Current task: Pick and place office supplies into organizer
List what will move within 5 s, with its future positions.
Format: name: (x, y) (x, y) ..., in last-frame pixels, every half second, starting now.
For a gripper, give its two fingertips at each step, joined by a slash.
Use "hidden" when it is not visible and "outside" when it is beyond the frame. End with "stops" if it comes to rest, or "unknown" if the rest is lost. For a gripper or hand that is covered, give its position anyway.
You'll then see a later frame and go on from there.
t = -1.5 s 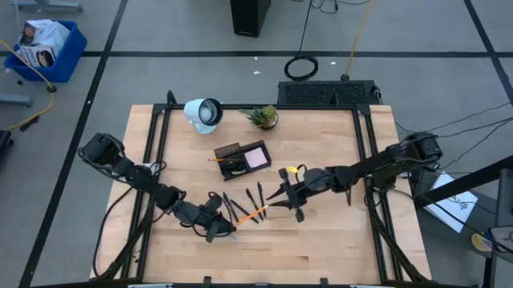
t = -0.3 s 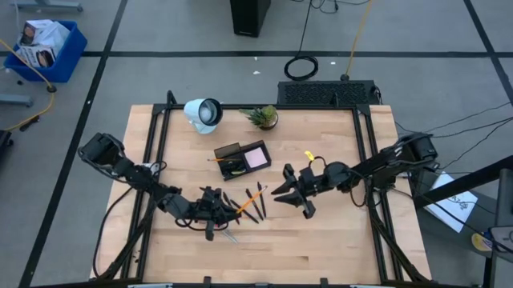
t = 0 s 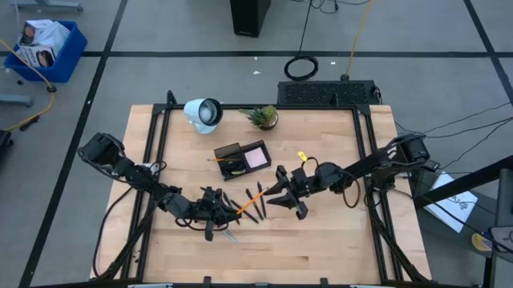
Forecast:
orange pencil: (252, 200) (252, 200) (252, 201) (247, 201) (240, 198) (242, 180) (240, 158) (239, 150) (237, 154) stops
robot's left gripper: (241, 216)/(241, 216) (241, 216)/(241, 216) (241, 215)/(241, 216) (242, 208)/(241, 218) (234, 194)/(235, 207) (221, 182)/(224, 194) stops
robot's right gripper: (267, 201)/(264, 195) (263, 200)/(259, 189) (260, 194)/(259, 193) (257, 195)/(257, 194) (256, 195)/(256, 194) (254, 178)/(254, 177) (247, 152)/(247, 150) (250, 140)/(251, 139) (244, 151)/(245, 148) (239, 172)/(238, 160) (255, 204)/(255, 194)

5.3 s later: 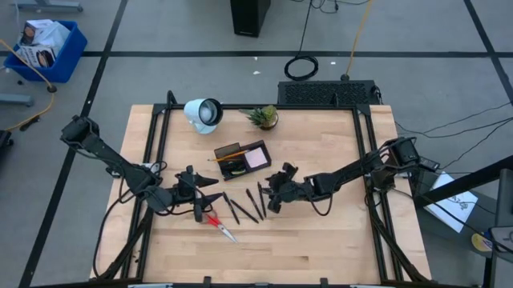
black pen: (261, 200) (261, 200) (261, 200) (261, 200) (261, 200) (258, 200) (255, 198) (255, 192) (254, 186) (244, 190) (243, 190)
robot's left gripper: (220, 181)/(223, 193) (220, 181)/(223, 193) (221, 183)/(224, 196) (222, 187)/(224, 199) (222, 187)/(224, 200) (222, 187)/(224, 199) (222, 187)/(224, 199) (223, 182)/(225, 194) (224, 173)/(227, 184) (232, 177)/(234, 187) (235, 179)/(237, 189)
robot's right gripper: (262, 188)/(265, 180) (260, 210)/(260, 205) (261, 211)/(263, 206) (262, 203)/(265, 199) (261, 205)/(263, 201) (264, 208)/(266, 204) (266, 205)/(267, 204) (265, 195)/(266, 194) (263, 190)/(263, 189) (254, 194)/(255, 192) (251, 194)/(252, 192)

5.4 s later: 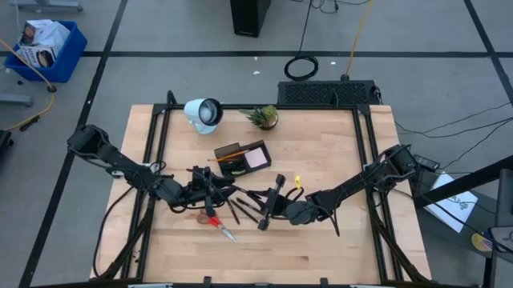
black pen: (244, 190) (244, 190) (243, 186) (243, 178) (241, 168) (233, 149) (228, 147) (228, 152) (230, 156) (232, 160) (232, 161)
robot's left gripper: (236, 181)/(237, 189) (236, 183)/(237, 187) (236, 184)/(236, 185) (236, 179)/(237, 180) (230, 162)/(231, 163) (224, 142)/(225, 143) (223, 139)/(224, 140) (226, 142)/(227, 143) (225, 143)/(230, 146) (232, 140)/(239, 147) (240, 173)/(243, 185)
robot's right gripper: (248, 192)/(249, 190) (247, 190)/(248, 188) (247, 189)/(249, 186) (269, 188)/(273, 182) (277, 202)/(281, 197) (276, 197)/(280, 193) (275, 197)/(278, 192) (275, 197)/(278, 192) (275, 197)/(278, 192) (274, 201)/(277, 196) (269, 216)/(271, 210)

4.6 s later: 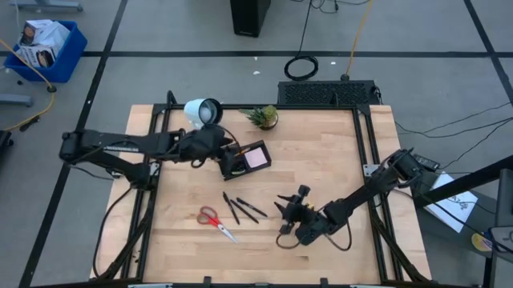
black pen: (252, 207) (252, 207) (251, 208) (250, 208) (249, 210) (256, 198) (262, 190) (262, 185) (260, 183) (260, 185) (264, 188)
robot's left gripper: (234, 140)/(240, 148) (239, 177)/(241, 189) (236, 185)/(237, 198) (235, 188)/(236, 201) (235, 189)/(235, 202) (234, 183)/(236, 195) (235, 175)/(236, 187) (241, 169)/(243, 179) (251, 176)/(252, 185) (260, 180)/(262, 189) (261, 185)/(261, 188)
robot's right gripper: (274, 202)/(277, 196) (269, 216)/(271, 210) (262, 217)/(264, 212) (259, 213)/(261, 208) (263, 210)/(264, 209) (261, 201)/(262, 200) (271, 190)/(271, 188) stops

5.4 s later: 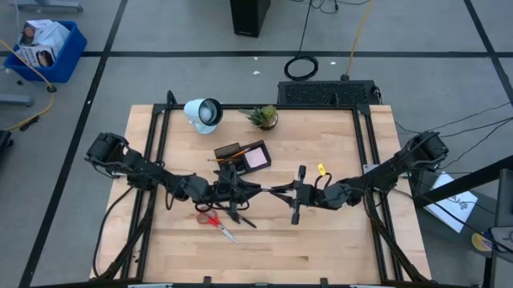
black pen: (268, 190) (271, 190) (258, 177) (232, 150) (230, 154) (229, 158) (230, 159) stops
robot's left gripper: (261, 188)/(261, 191) (261, 188)/(261, 190) (249, 176)/(250, 177) (223, 147)/(224, 148) (215, 143)/(216, 143) (221, 149)/(223, 150) (226, 147)/(229, 151) (222, 170)/(224, 177) (219, 181)/(220, 188) stops
robot's right gripper: (270, 190)/(271, 187) (283, 193)/(284, 189) (296, 205)/(297, 201) (301, 204)/(301, 200) (301, 204)/(301, 200) (301, 204)/(301, 200) (300, 206)/(300, 202) (273, 214)/(274, 211) (249, 229)/(250, 225) (250, 227)/(252, 219) (248, 228)/(252, 218)

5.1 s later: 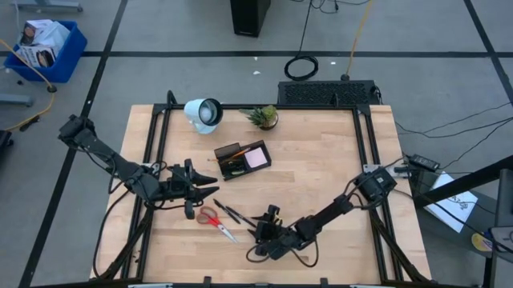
black pen: (241, 218) (240, 218) (241, 214) (246, 203) (252, 193) (254, 190) stops
robot's left gripper: (219, 180)/(220, 187) (219, 181)/(220, 188) (219, 180)/(220, 187) (220, 177)/(221, 184) (222, 173)/(224, 179) (234, 175)/(238, 187) (243, 181)/(245, 190) (244, 181)/(245, 188) (244, 182)/(245, 186) stops
robot's right gripper: (248, 228)/(252, 217) (250, 223)/(252, 217) (252, 219)/(252, 218) (256, 208)/(257, 207) (265, 197)/(266, 195) (267, 196)/(268, 194) (264, 193)/(264, 192) (259, 191)/(260, 189) (259, 190)/(260, 188) (259, 192)/(260, 188) (264, 201)/(266, 195)

